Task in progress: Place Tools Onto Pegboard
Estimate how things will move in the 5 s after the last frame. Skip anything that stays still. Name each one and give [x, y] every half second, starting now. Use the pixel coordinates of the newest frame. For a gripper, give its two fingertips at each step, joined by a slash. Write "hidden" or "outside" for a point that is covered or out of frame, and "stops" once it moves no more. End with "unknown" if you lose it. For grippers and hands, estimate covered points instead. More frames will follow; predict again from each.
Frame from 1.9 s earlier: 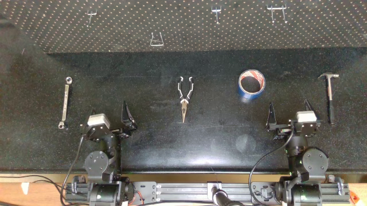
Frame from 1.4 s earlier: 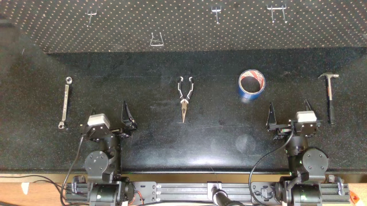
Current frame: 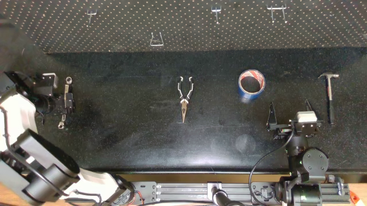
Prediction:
silver ring wrench: [65, 103] [65, 103] [68, 96] [71, 88] [74, 81] [102, 53] [95, 50] [95, 51] [96, 48] [98, 45] [100, 41]
left gripper: [58, 108]/[79, 106] [61, 99]/[83, 98] [65, 94]/[81, 93] [69, 88]/[79, 88] [73, 83]/[77, 82] [99, 53]/[104, 53] [93, 50]/[97, 50] [93, 51]/[97, 51] [93, 48]/[99, 47] [93, 45]/[100, 44] [93, 42]/[102, 41]

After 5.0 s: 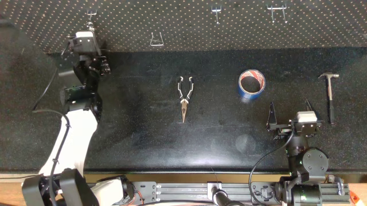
silver ring wrench: [100, 41] [101, 37] [101, 33] stops
needle-nose pliers: [185, 98] [185, 98] [185, 98] [185, 98] [185, 98] [185, 98] [185, 98] [185, 98] [185, 98] [185, 98] [173, 89]
left gripper: [93, 42]/[102, 41] [118, 69]/[143, 68] [153, 96]/[179, 98] [175, 88]/[201, 87] [178, 90]/[204, 89] [177, 91]/[201, 91] [177, 90]/[201, 90] [177, 90]/[200, 90] [178, 90]/[195, 90] [178, 90]/[193, 90] [166, 80]/[181, 79]

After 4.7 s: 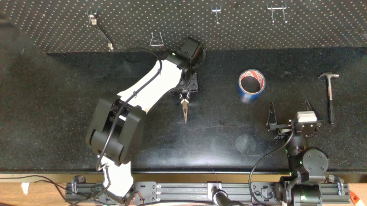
needle-nose pliers: [185, 98] [165, 83] [145, 68] [132, 55] [142, 51] [153, 47] [156, 45] stops
left gripper: [178, 90]/[193, 90] [157, 73]/[173, 71] [137, 55]/[154, 53] [122, 41]/[141, 38] [131, 37]/[151, 35] [141, 34]/[161, 32] [112, 54]/[141, 52] [104, 89]/[134, 86] [105, 104]/[136, 102] stops
right gripper: [272, 101]/[307, 99] [272, 101]/[307, 99] [272, 101]/[307, 99] [272, 101]/[307, 99] [272, 101]/[307, 99] [272, 101]/[307, 99] [272, 101]/[307, 99] [272, 101]/[307, 99] [272, 101]/[307, 99] [272, 101]/[307, 99] [282, 89]/[316, 92]

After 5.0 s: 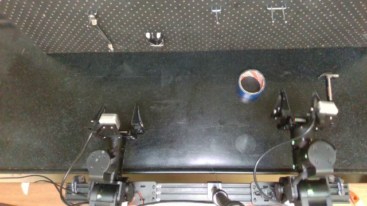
blue tape roll: [251, 84] [251, 84] [251, 84] [251, 84] [242, 57] [229, 37] [216, 25] [214, 20] [216, 18] [218, 21] [216, 21]
right gripper: [282, 89]/[316, 92] [240, 76]/[271, 78] [229, 85]/[254, 85] [235, 86]/[243, 86] [226, 58]/[231, 58] [212, 39]/[216, 39] [200, 28]/[204, 27] [199, 24]/[203, 23] [197, 21]/[207, 20] [183, 20]/[216, 19] [190, 35]/[222, 28]

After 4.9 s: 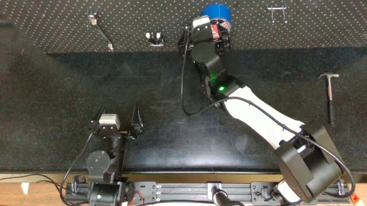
right gripper: [185, 29]/[217, 23] [215, 60]/[246, 53] [265, 93]/[296, 93] [287, 101]/[315, 100] [308, 109]/[333, 107] [314, 111]/[337, 109] [319, 111]/[336, 109] [323, 111]/[334, 109] stops

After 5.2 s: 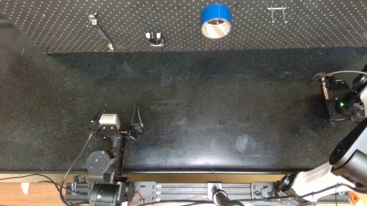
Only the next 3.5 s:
small claw hammer: [326, 96] [318, 34] [280, 29] [277, 29] [276, 24] stops
right gripper: [325, 110]/[331, 109] [311, 60]/[319, 61] [276, 52]/[282, 52] [268, 62]/[284, 58] [262, 91]/[293, 83] [261, 105]/[294, 100] [258, 106]/[289, 98] [256, 106]/[288, 98]

